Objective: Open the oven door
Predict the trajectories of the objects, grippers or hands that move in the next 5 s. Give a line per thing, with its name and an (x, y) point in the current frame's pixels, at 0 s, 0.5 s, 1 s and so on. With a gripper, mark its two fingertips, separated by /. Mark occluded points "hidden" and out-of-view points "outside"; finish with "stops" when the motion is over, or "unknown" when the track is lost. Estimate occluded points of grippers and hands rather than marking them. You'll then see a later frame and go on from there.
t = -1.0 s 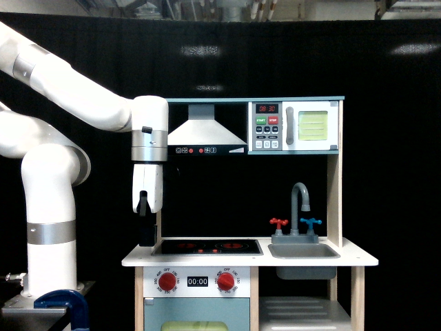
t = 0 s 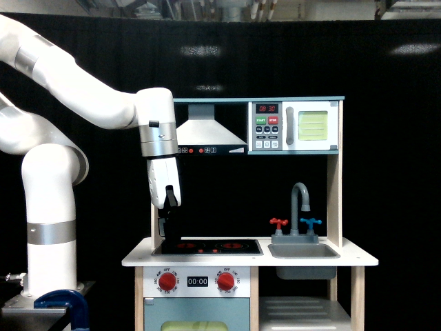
gripper: (167, 230)/(174, 237) (202, 213)/(222, 219) (228, 193)/(257, 198) (251, 177)/(286, 182) (271, 165)/(307, 170) (277, 156)/(312, 160) (274, 149)/(306, 153) (272, 142)/(303, 146) (274, 133)/(305, 137) (274, 127)/(304, 131) (284, 128)/(292, 129)

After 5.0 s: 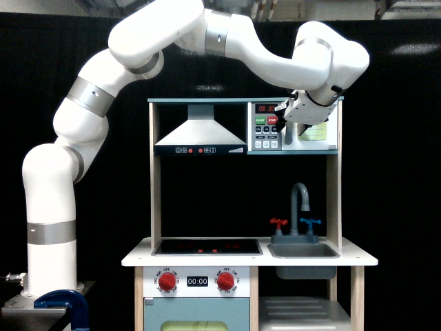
white microwave oven door: (309, 126) (308, 126) (311, 126) (309, 126) (311, 126) (314, 125) (319, 124) stops
gripper: (284, 128)/(292, 129) (288, 130)/(288, 130) (288, 129)/(288, 129) (288, 129)/(288, 129) (294, 129)/(294, 129) (303, 128)/(303, 128) (314, 128)/(314, 128) (319, 128)/(319, 128) (310, 126)/(333, 129) (305, 126)/(336, 131) (298, 127)/(331, 131)

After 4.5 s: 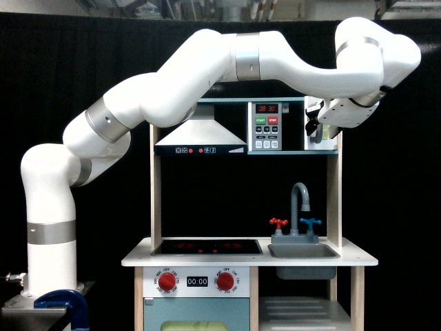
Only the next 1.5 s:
gripper: (305, 126)/(336, 131) (298, 127)/(331, 131) (286, 131)/(320, 136) (269, 136)/(304, 141)

